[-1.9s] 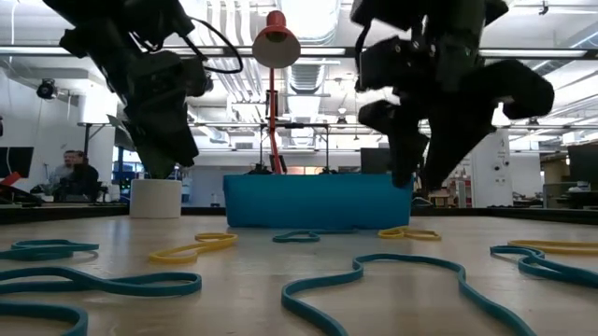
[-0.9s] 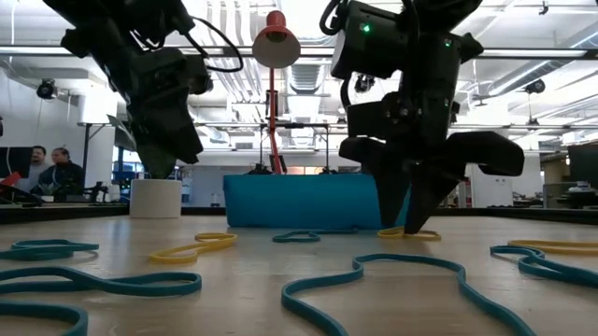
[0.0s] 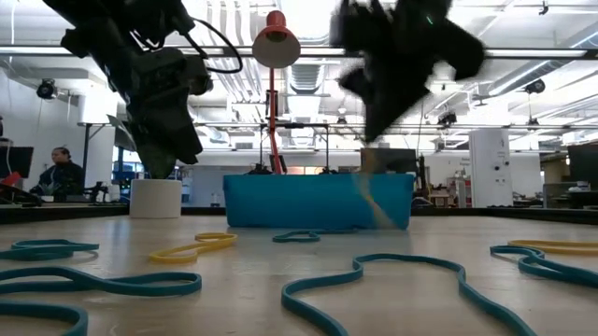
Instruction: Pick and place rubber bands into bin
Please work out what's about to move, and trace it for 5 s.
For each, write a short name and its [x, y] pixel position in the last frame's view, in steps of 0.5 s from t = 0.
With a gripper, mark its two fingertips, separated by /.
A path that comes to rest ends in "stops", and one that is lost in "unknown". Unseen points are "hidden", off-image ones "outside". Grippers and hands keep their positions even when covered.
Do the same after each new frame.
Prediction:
small yellow rubber band: [374, 189] [360, 170] hidden hidden hidden hidden hidden hidden hidden hidden hidden
long yellow rubber band: [557, 247] [557, 247] [557, 247] [557, 247] [557, 247] [557, 247] [557, 247] [551, 247] [385, 197] hidden hidden
robot's right gripper: [368, 147]/[368, 147] [349, 146]/[349, 146] [379, 147]/[376, 147] [557, 156]/[518, 158] outside/[575, 218] outside/[588, 247] outside outside [372, 135]/[372, 135] [310, 73]/[310, 73] [328, 162]/[333, 164]

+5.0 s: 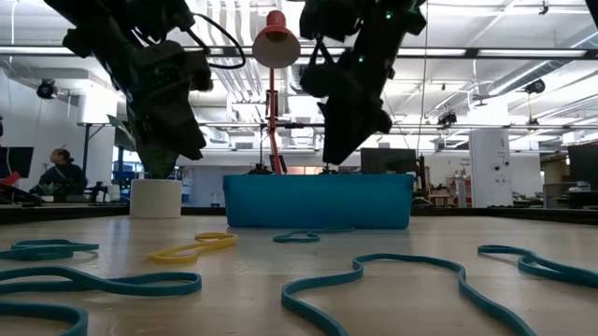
robot's left gripper: [201, 154]/[204, 142] [202, 153]/[205, 141] [205, 151]/[208, 139] [205, 151]/[208, 139] [205, 151]/[208, 138] [204, 151]/[207, 137] [203, 151]/[207, 137] [202, 150]/[205, 136] [204, 149]/[207, 134] [211, 142]/[215, 127] [225, 131]/[229, 114]
robot's right gripper: [328, 162]/[333, 164] [395, 98]/[387, 103] outside outside outside outside outside [451, 150]/[451, 150] [348, 111]/[348, 111] [329, 166]/[332, 167] [339, 117]/[347, 125]

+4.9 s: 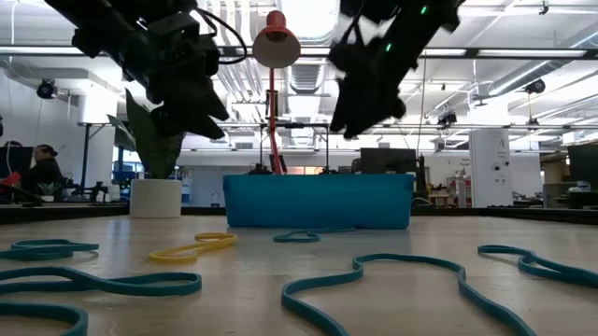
robot's right gripper: [333, 134]/[344, 140] [459, 109]/[427, 112] outside outside outside outside [471, 161]/[471, 161] [361, 157]/[362, 157] [344, 144]/[353, 145] [474, 150]/[433, 147] [537, 207]/[461, 202]

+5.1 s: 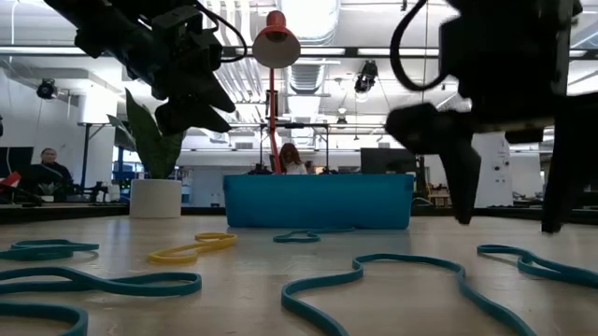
teal rubber band: [541, 264] [538, 263] [464, 217] [389, 171] [330, 133] hidden hidden hidden hidden hidden hidden
robot's right gripper: [539, 230]/[464, 223] [529, 270]/[461, 258] [506, 279]/[497, 277] [384, 172]/[384, 172] [342, 74]/[342, 74] [321, 129]/[321, 129] [325, 144]/[328, 145] [311, 168]/[298, 166] [326, 222]/[310, 218] [321, 238]/[309, 233] [348, 245]/[347, 245]

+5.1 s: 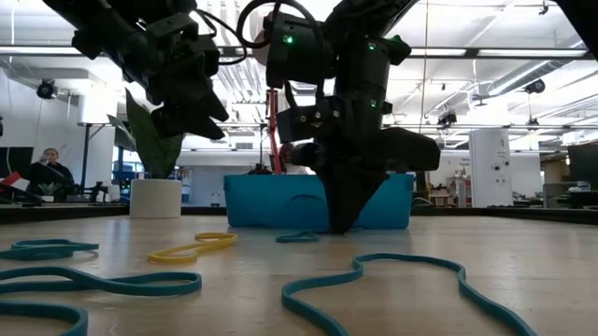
robot's right gripper: [349, 246]/[348, 246] [304, 167]/[303, 167] [320, 219]/[313, 216] [325, 239]/[314, 235] [334, 252]/[334, 252] [294, 155]/[294, 155] [337, 154]/[337, 154] [334, 206]/[322, 203] [337, 238]/[327, 235] [342, 249]/[342, 249] [330, 166]/[330, 166]

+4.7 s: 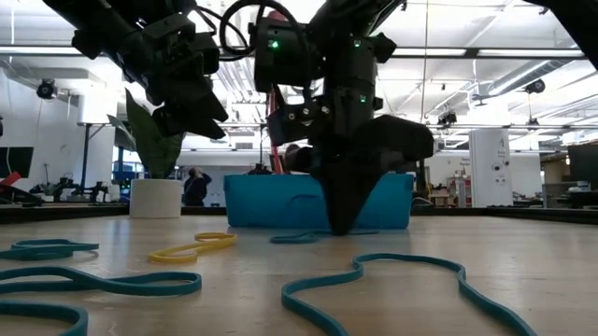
teal rubber band: [320, 236] [324, 236] [328, 235] [331, 233] [333, 231] [335, 229] [331, 174] hidden hidden hidden hidden
robot's right gripper: [346, 236]/[346, 236] [326, 123]/[326, 123] [364, 195]/[362, 195] [368, 229]/[352, 225] [367, 239]/[363, 238] [374, 213]/[374, 213] [325, 99]/[325, 99] [355, 151]/[356, 150] [374, 128]/[358, 128] [372, 147]/[346, 156] [381, 233]/[359, 229]

